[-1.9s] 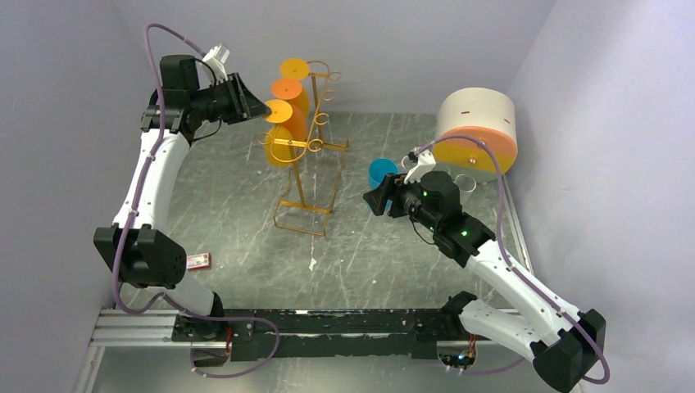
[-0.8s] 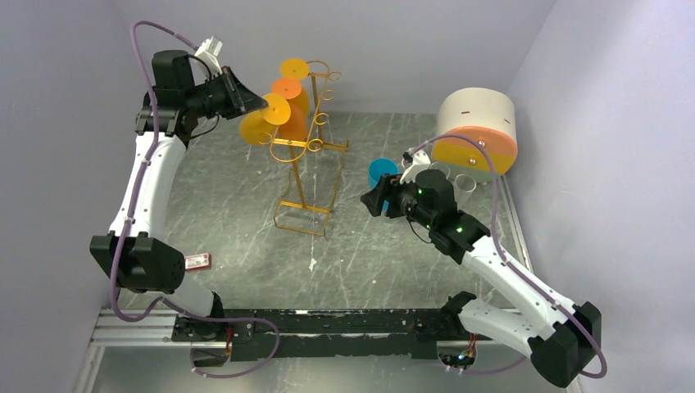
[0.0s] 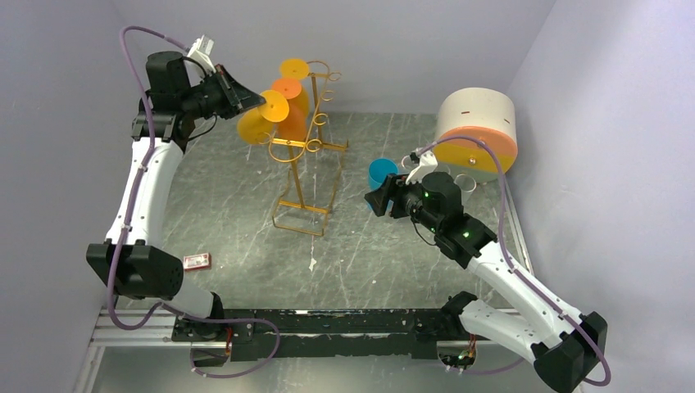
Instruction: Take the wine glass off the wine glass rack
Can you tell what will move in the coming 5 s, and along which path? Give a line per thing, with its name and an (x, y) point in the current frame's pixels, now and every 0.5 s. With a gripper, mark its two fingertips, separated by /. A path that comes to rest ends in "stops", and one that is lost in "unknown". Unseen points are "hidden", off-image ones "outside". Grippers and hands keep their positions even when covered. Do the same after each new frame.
yellow wine glass: (261, 120) (251, 113) (221, 137) (244, 178) (268, 219) (291, 232) (305, 238) (308, 238) (311, 231) (313, 224) (310, 225)
robot's left gripper: (264, 100)/(265, 100) (254, 97)/(254, 96) (222, 123)/(222, 122) (232, 175)/(232, 174) (264, 211)/(264, 211) (291, 230)/(291, 230) (298, 230)/(298, 230) (302, 235)/(303, 236) (302, 239)/(305, 241) (308, 244)/(308, 244) (307, 248)/(307, 248)
robot's right gripper: (367, 194)/(387, 192) (368, 195)/(387, 193) (367, 195)/(387, 193) (358, 197)/(376, 193) (339, 203)/(350, 199) (317, 217)/(325, 213) (316, 230)/(318, 228) (314, 234)/(315, 234) (317, 224)/(317, 224) (318, 227)/(318, 226) (324, 213)/(328, 208)

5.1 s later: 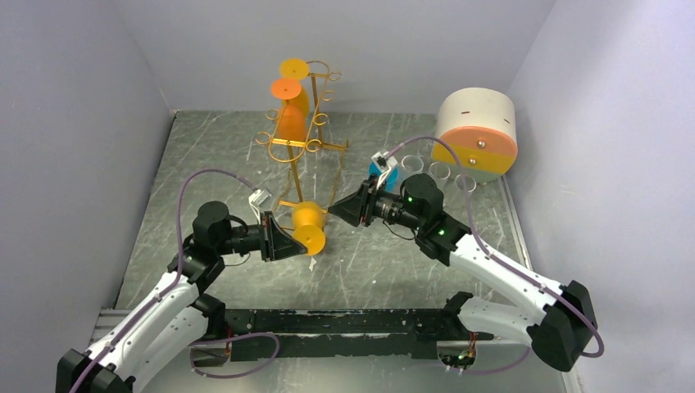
yellow wine glass: (308, 226) (302, 215) (313, 215) (316, 219) (320, 226) (324, 229) (326, 229) (328, 229) (329, 225) (339, 216) (372, 214)
robot's left gripper: (306, 249)/(306, 249) (301, 247)/(301, 247) (303, 253)/(303, 254) (300, 261)/(300, 262) (299, 269)/(299, 270) (299, 270)/(298, 271) (296, 261)/(296, 265) (296, 261)/(296, 265) (293, 244)/(296, 264) (290, 235)/(295, 265) (239, 204)/(270, 214)
robot's right gripper: (329, 207)/(335, 203) (343, 194)/(355, 190) (339, 200)/(350, 196) (335, 202)/(345, 196) (320, 209)/(325, 204) (325, 218)/(325, 214) (326, 219)/(326, 218) (327, 219)/(327, 218) (328, 216)/(328, 216) (337, 209)/(337, 209) (363, 210)/(363, 210)

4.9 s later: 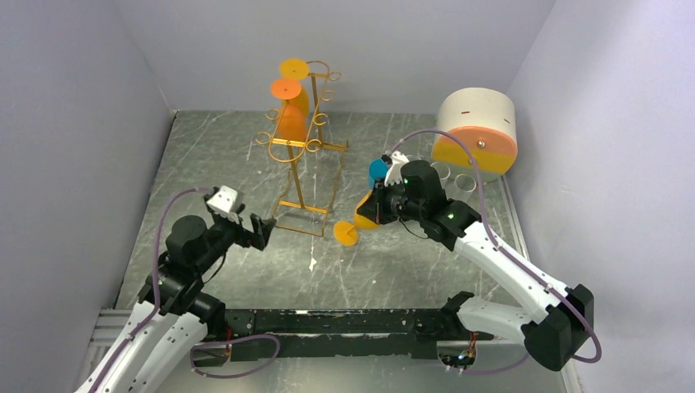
yellow wine glass: (368, 214) (400, 212) (404, 209) (404, 206) stops
robot's left gripper: (245, 205)/(274, 218) (213, 211)/(244, 199) (206, 206)/(239, 200) (206, 213)/(240, 205) (203, 211)/(237, 203) (205, 212)/(239, 204) (205, 213)/(239, 205) (205, 214)/(239, 206) (209, 215)/(243, 207) (219, 216)/(250, 206) (207, 194)/(229, 175)
robot's right gripper: (360, 210)/(360, 210) (389, 208)/(390, 208) (393, 207)/(393, 207) (390, 204)/(390, 204) (391, 202)/(392, 202) (391, 199)/(394, 199) (389, 194)/(394, 193) (389, 188)/(395, 187) (378, 188)/(384, 187) (363, 188)/(377, 187) (371, 186)/(394, 185)

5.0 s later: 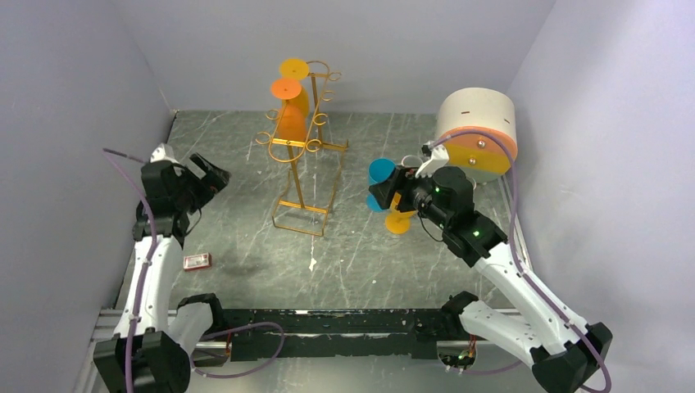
orange wine glass: (290, 114) (290, 114) (290, 114) (290, 114) (290, 114) (290, 114) (284, 109) (282, 107) (281, 105) (278, 102) (277, 99)
robot's left gripper: (207, 193)/(229, 174) (208, 133)/(229, 119) (233, 93)/(251, 83) (263, 90)/(278, 83) (273, 95)/(286, 90) (277, 90)/(282, 88) (278, 88)/(280, 87) (276, 89)/(278, 88) (277, 89)/(278, 89) (275, 87)/(275, 87) (267, 82)/(268, 81)
robot's right gripper: (371, 186)/(394, 185) (372, 192)/(394, 190) (370, 194)/(393, 192) (370, 195)/(392, 193) (369, 197)/(391, 195) (369, 199)/(392, 197) (366, 201)/(388, 198) (361, 203)/(382, 199) stops

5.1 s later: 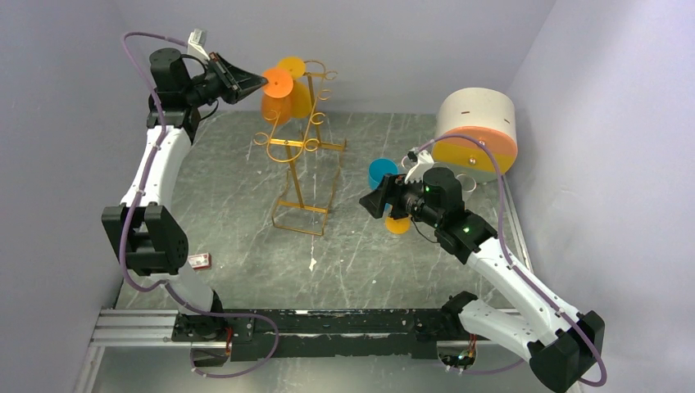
orange wine glass: (277, 99) (276, 97) (275, 96) (269, 96) (250, 102) (241, 126) (232, 150) (242, 190) (264, 219) (277, 233) (284, 235)
robot's left gripper: (267, 81)/(267, 81) (265, 78)/(265, 78) (264, 79)/(265, 79) (261, 82)/(261, 81) (244, 82)/(244, 82) (229, 93)/(229, 92) (226, 140)/(227, 140) (237, 185)/(238, 184) (260, 217)/(260, 217) (269, 230)/(269, 230) (273, 233)/(273, 233)
robot's right gripper: (361, 199)/(383, 196) (362, 198)/(384, 196) (363, 198)/(385, 195) (363, 197)/(386, 195) (363, 198)/(385, 196) (362, 198)/(384, 195) (350, 202)/(367, 194) (338, 205)/(351, 198) (326, 212)/(337, 204) (301, 229)/(309, 222) (291, 233)/(293, 232)

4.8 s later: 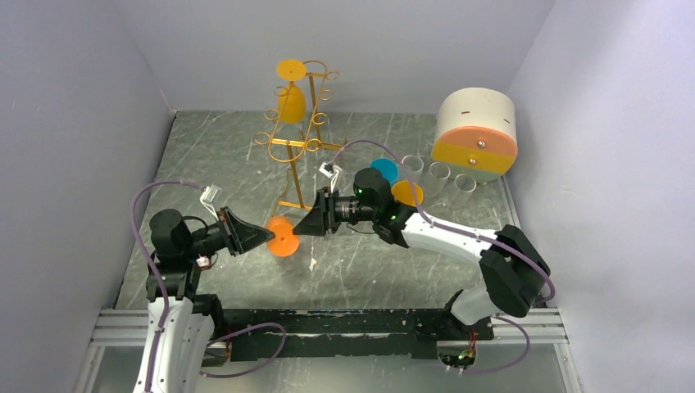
orange wine glass: (282, 237) (289, 231) (291, 230) (293, 230) (298, 230) (311, 234) (324, 238) (324, 249) stops
robot's left gripper: (272, 233)/(272, 233) (277, 233)/(280, 234) (286, 241)/(288, 243) (295, 240)/(296, 241) (298, 244)/(298, 244) (323, 269)/(323, 270) (314, 278)/(314, 279) (308, 291)/(308, 292) stops
robot's right gripper: (293, 231)/(297, 228) (294, 230)/(295, 229) (301, 228)/(301, 227) (302, 231)/(302, 230) (322, 213)/(327, 208) (349, 201)/(359, 198) (346, 215)/(355, 206) (323, 229)/(328, 224) (322, 232)/(323, 228) (324, 235)/(324, 229) (327, 239)/(328, 231)

